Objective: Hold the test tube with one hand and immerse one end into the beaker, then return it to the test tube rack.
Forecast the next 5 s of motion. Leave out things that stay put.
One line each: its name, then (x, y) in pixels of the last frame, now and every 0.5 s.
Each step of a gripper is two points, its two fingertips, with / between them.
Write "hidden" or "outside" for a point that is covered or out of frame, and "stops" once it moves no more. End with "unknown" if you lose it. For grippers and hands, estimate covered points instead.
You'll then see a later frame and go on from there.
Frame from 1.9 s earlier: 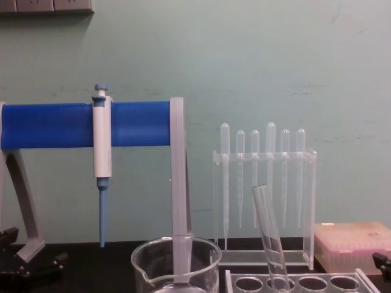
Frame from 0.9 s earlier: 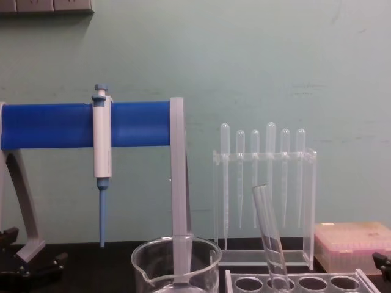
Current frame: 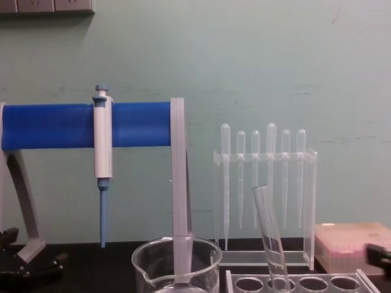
glass test tube: (276, 267) (276, 267) (276, 267) (277, 260) (282, 228) (288, 195) (291, 176) stops
robot's right gripper: (379, 256)/outside (266, 249)/(306, 215) (242, 239)/(280, 213) (251, 236)/(272, 223) (260, 219)/(270, 213) (277, 144)/(287, 141) (276, 133)/(287, 131) stops

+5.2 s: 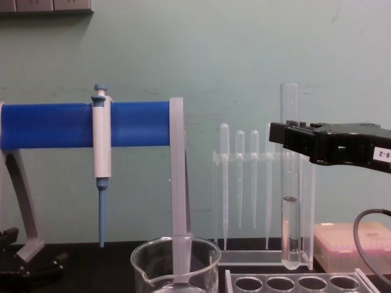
glass test tube: (290, 176) (290, 176) (290, 176) (289, 174) (285, 168) (218, 143) (182, 202) (179, 248) (178, 257) stops
robot's right gripper: (277, 134)/(288, 131) (277, 134)/(288, 131) (277, 134)/(288, 131) (277, 134)/(288, 131) (276, 133)/(288, 131) (211, 90)/(223, 89) (161, 153)/(173, 149) (164, 211)/(175, 207) (161, 217)/(173, 212) stops

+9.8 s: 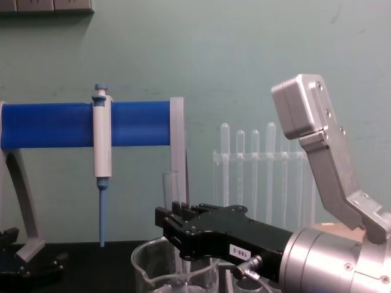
glass test tube: (178, 256) (178, 256) (178, 256) (178, 256) (178, 256) (178, 256) (178, 256) (178, 256) (178, 256) (177, 255) (176, 159)
robot's right gripper: (161, 216)/(173, 211) (161, 216)/(173, 211) (161, 216)/(173, 211) (161, 216)/(173, 211) (161, 216)/(173, 211) (161, 216)/(173, 211) (161, 216)/(173, 211) (161, 216)/(173, 211) (161, 216)/(173, 211) (161, 213)/(173, 208) (161, 116)/(174, 113)

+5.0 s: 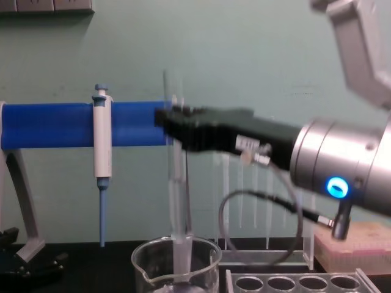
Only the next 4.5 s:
glass test tube: (176, 159) (234, 130) (281, 178) (282, 207) (283, 224) (276, 256) (273, 264) (272, 267) stops
robot's right gripper: (161, 116)/(174, 113) (231, 84)/(243, 82) (267, 141)/(278, 137) (268, 165)/(280, 161) (268, 183)/(279, 178) (258, 217)/(269, 211) (245, 232)/(262, 222) (279, 248)/(320, 226) outside outside

